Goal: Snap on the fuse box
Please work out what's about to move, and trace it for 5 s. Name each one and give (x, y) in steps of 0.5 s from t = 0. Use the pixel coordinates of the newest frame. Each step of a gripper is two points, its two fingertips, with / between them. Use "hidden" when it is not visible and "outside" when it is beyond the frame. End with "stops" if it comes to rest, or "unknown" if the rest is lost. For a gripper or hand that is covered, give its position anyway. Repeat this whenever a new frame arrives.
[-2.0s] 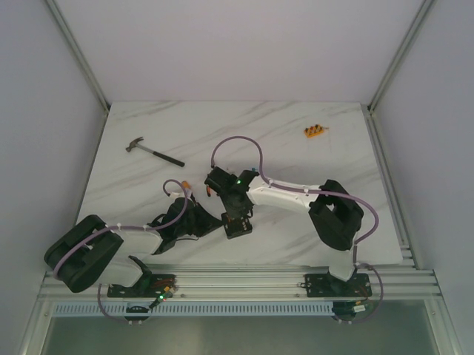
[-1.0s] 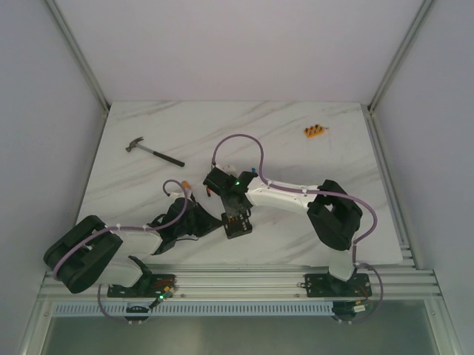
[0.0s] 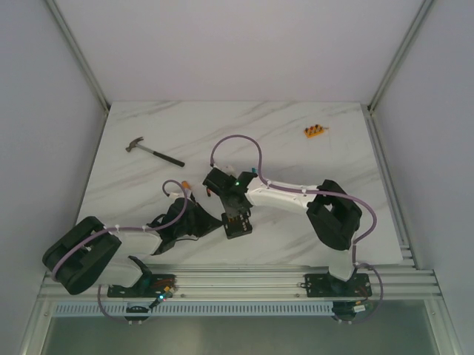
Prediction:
robot's left gripper: (221, 223)/(222, 223) (219, 224)/(220, 223) (219, 224)/(220, 223) (219, 224)/(220, 223) (219, 223)/(221, 222) (202, 218)/(209, 212) (185, 207)/(203, 200) (183, 211)/(203, 205) (185, 212)/(205, 207) stops
robot's right gripper: (235, 214)/(237, 213) (238, 217)/(241, 216) (236, 216)/(237, 216) (237, 218)/(237, 218) (236, 214)/(236, 214) (257, 186)/(267, 184) (313, 176)/(324, 178) (312, 180)/(320, 181) (311, 187)/(320, 188) (313, 188)/(323, 190) (316, 191)/(327, 193)

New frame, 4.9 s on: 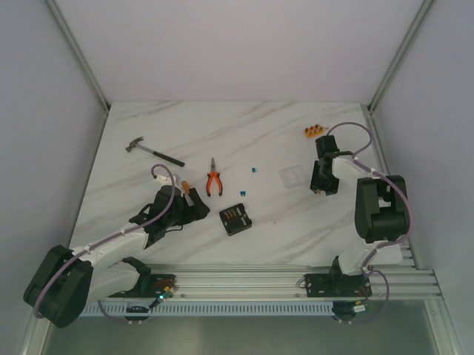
small yellow blade fuse: (318, 192) (318, 191) (318, 190) (317, 189) (317, 189) hidden hidden hidden hidden (260, 212) (265, 216)
robot's left gripper: (188, 215)/(208, 209) (189, 214)/(208, 208) (189, 214)/(208, 208) (190, 214)/(209, 209) (192, 211)/(210, 206) (204, 194)/(219, 192) (222, 188)/(233, 190) (229, 187)/(235, 188) (230, 186)/(231, 186) (229, 185)/(229, 185) (213, 191)/(220, 191)
robot's right gripper: (317, 192)/(327, 194) (314, 187)/(323, 188) (315, 189)/(321, 190) (315, 188)/(321, 188) (312, 188)/(316, 189) (273, 174)/(277, 174) (242, 180)/(246, 180) (233, 183)/(237, 183) (231, 183)/(235, 183) (229, 182)/(234, 182) (257, 192)/(268, 191)

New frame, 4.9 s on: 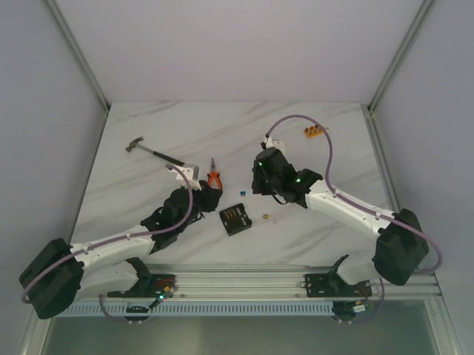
small yellow blade fuse: (265, 216) (265, 216) hidden hidden hidden (264, 209) (264, 209) (263, 209) (262, 201) hidden hidden
robot's left gripper: (216, 189)/(221, 190) (201, 200)/(214, 199) (197, 205)/(216, 202) (197, 206)/(215, 202) (196, 207)/(215, 203) (196, 208)/(214, 204) (196, 208)/(214, 204) (197, 208)/(215, 205) (209, 204)/(225, 201) (233, 196)/(243, 197) (242, 193)/(248, 194)
robot's right gripper: (253, 186)/(263, 186) (265, 208)/(275, 206) (265, 221)/(275, 217) (270, 214)/(280, 211) (270, 202)/(280, 200) (262, 205)/(274, 203) (260, 208)/(270, 207) (261, 208)/(266, 207) (259, 199)/(264, 199) (250, 188)/(255, 188) (247, 189)/(252, 189)

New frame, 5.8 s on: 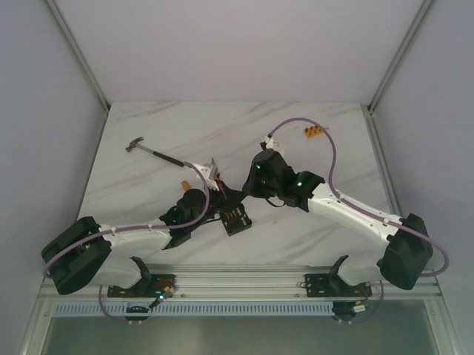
small yellow blade fuse: hidden (238, 188) (239, 199) (239, 206) (239, 206) (237, 203) hidden hidden hidden hidden hidden
robot's left gripper: (246, 192)/(246, 192) (235, 188)/(235, 188) (236, 202)/(236, 202) (239, 208)/(239, 208) (239, 208)/(239, 208) (232, 197)/(235, 202) (211, 216)/(220, 215) (215, 224)/(221, 221) (218, 227)/(221, 225) (221, 227)/(223, 225) (222, 228)/(224, 226)
robot's right gripper: (244, 189)/(249, 190) (246, 182)/(259, 180) (244, 194)/(249, 183) (241, 207)/(241, 197) (240, 207)/(240, 205) (239, 201)/(239, 201) (234, 212)/(234, 212) (232, 223)/(232, 223) stops

